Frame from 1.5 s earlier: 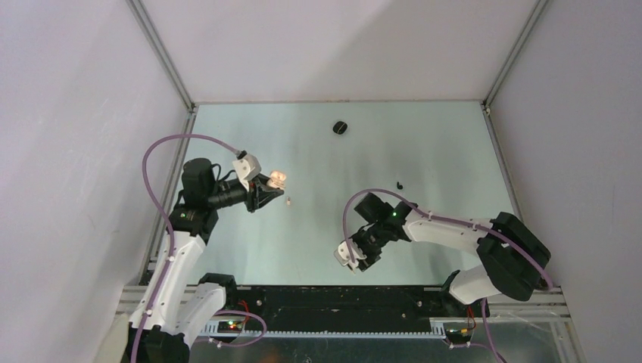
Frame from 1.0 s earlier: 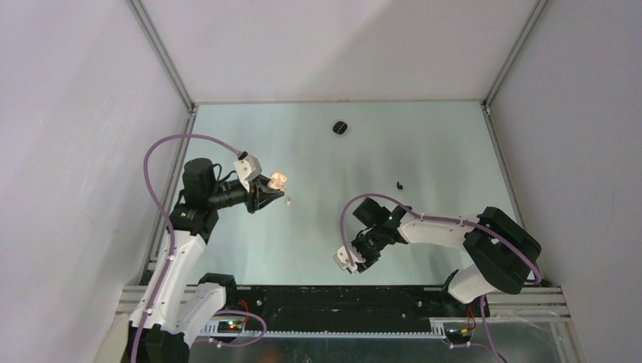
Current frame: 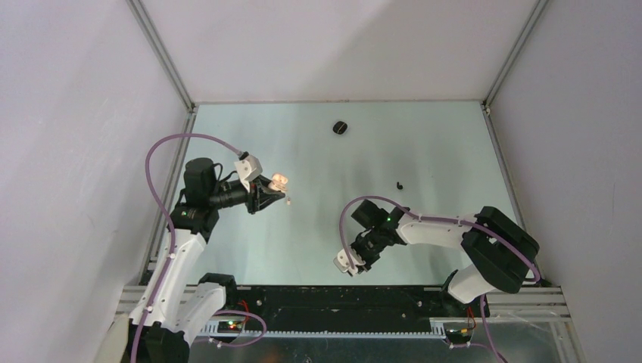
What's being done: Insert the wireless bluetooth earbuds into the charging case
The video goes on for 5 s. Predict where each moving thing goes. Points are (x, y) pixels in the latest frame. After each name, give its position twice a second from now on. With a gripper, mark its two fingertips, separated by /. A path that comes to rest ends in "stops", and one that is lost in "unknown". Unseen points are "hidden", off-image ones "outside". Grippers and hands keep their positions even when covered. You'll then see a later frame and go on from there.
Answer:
pale pink charging case: (278, 183) (286, 178) (294, 173) stops
robot's left gripper: (282, 187)/(285, 193) (284, 181)/(288, 187) (307, 172)/(310, 178) (306, 174)/(309, 180) stops
robot's right gripper: (352, 270)/(349, 266) (351, 257)/(349, 254) (357, 191)/(357, 188) (362, 202)/(364, 199) (360, 206)/(366, 195) (356, 209)/(364, 193) (364, 181)/(382, 160) (369, 182)/(379, 165) (363, 205)/(363, 194) stops

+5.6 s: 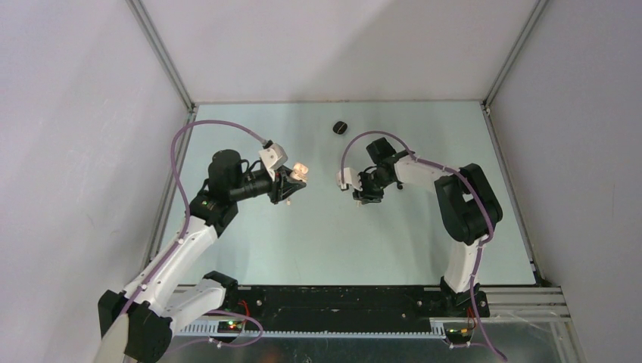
robot's left gripper: (303, 178)/(306, 183) (303, 178)/(306, 184) (303, 179)/(306, 184) (303, 178)/(306, 183) (308, 174)/(312, 179) (316, 175)/(319, 179) stops
robot's right gripper: (362, 203)/(360, 194) (361, 201)/(360, 195) (361, 199)/(360, 197) (358, 188)/(357, 186) (355, 161)/(356, 159) (340, 154)/(342, 152) (327, 165)/(328, 163) (327, 167)/(328, 165) (325, 169)/(326, 167) (323, 173)/(324, 170) (323, 175)/(324, 173)

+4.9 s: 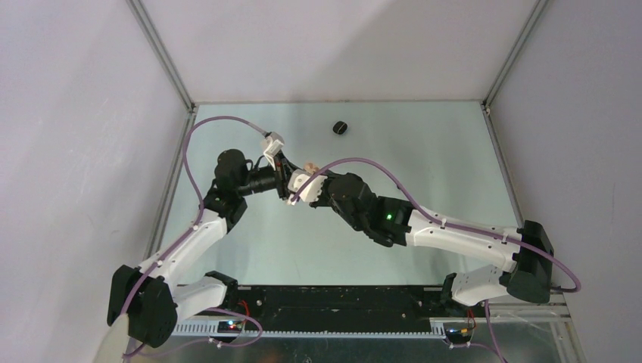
pale pink charging case: (309, 169) (309, 170) (309, 170) (310, 171) (310, 171) (307, 169) (308, 176) (304, 185) (304, 186) (306, 193) (306, 196)
first pale pink earbud: hidden hidden hidden hidden (311, 173) (308, 172) (309, 179) (305, 188) (305, 189) (306, 196) (306, 199)
robot's left gripper: (315, 178)/(318, 182) (315, 178)/(318, 182) (315, 179)/(317, 183) (315, 179)/(317, 184) (314, 179)/(316, 183) (311, 175)/(314, 179) (312, 181)/(314, 187) (311, 190)/(312, 197) (311, 191)/(312, 197) (313, 199)/(313, 206) (313, 201)/(314, 207)
robot's right gripper: (323, 175)/(324, 172) (323, 177)/(324, 174) (322, 177)/(323, 175) (321, 178)/(322, 176) (319, 183)/(320, 179) (315, 190)/(317, 183) (339, 170)/(341, 164) (326, 196)/(326, 196) (321, 203)/(321, 203) stops

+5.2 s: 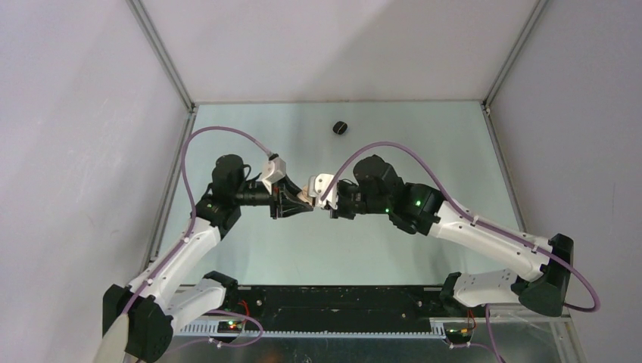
pale pink charging case: (306, 197) (308, 202) (310, 213) (307, 223) (304, 227) (304, 227) (303, 225) (303, 223) hidden hidden hidden
first pale pink earbud: (306, 200) (308, 204) (310, 216) (307, 226) (304, 230) (304, 230) (303, 228) (303, 226) hidden hidden hidden
robot's left gripper: (313, 201)/(314, 207) (314, 205)/(315, 212) (313, 218)/(312, 225) (309, 229)/(307, 236) (306, 232)/(305, 239) (307, 233)/(305, 239) (306, 231)/(305, 237) (306, 224)/(305, 231) stops
robot's right gripper: (318, 203)/(318, 203) (316, 198)/(316, 198) (337, 215)/(336, 209) (327, 241)/(323, 233) (318, 238)/(314, 229) (314, 240)/(310, 232) (311, 234)/(310, 231) (310, 227)/(310, 223) (309, 223)/(309, 219) (309, 219)/(309, 214) (306, 215)/(308, 203)

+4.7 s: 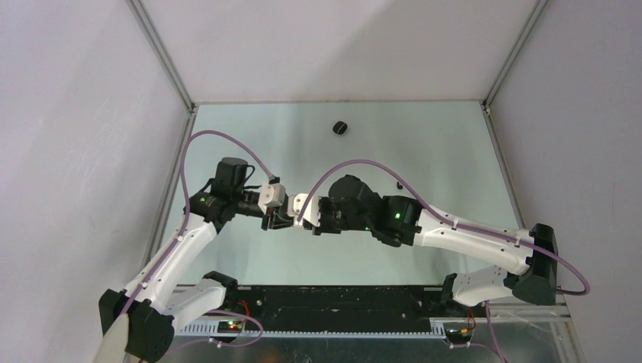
pale pink charging case: hidden (300, 218) (298, 217) (281, 208) (275, 204) (272, 202) stops
first pale pink earbud: hidden (300, 221) (299, 220) (282, 211) (276, 207) (273, 205) stops
robot's left gripper: (306, 217)/(305, 224) (306, 221)/(304, 228) (303, 220)/(302, 228) (285, 209)/(286, 217) (276, 205)/(277, 213) stops
robot's right gripper: (309, 218)/(309, 213) (306, 211)/(308, 199) (318, 196)/(320, 184) (314, 185)/(319, 169) (289, 185)/(295, 174) (276, 207)/(280, 196) (287, 208)/(288, 197) (292, 204)/(292, 196) (291, 207)/(289, 197) (290, 206)/(287, 196) (290, 202)/(288, 196)

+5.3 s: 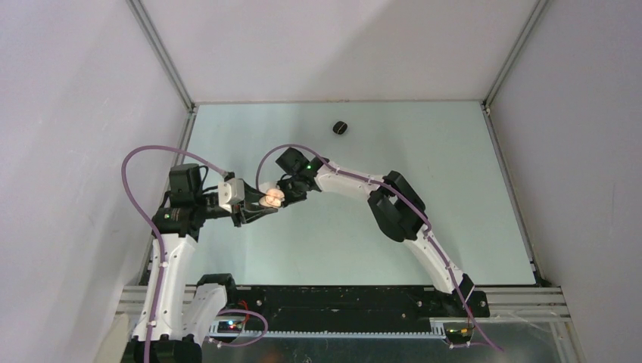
pale pink charging case: (272, 198) (273, 192) (276, 186) (282, 158) (284, 159) (286, 161) (287, 165) stops
first pale pink earbud: (274, 201) (276, 195) (278, 189) (284, 161) (286, 162) (288, 164) (289, 168) stops
robot's left gripper: (277, 200)/(278, 208) (277, 200)/(278, 208) (279, 192)/(280, 199) (286, 157)/(289, 163) (288, 159)/(292, 165) (291, 166)/(295, 172) (292, 169)/(295, 176) stops
robot's right gripper: (289, 203)/(287, 198) (288, 201)/(287, 197) (319, 173)/(319, 170) (348, 149)/(349, 148) (354, 139)/(357, 135) (355, 177)/(357, 167) (353, 186)/(349, 175) (350, 181)/(345, 172) stops

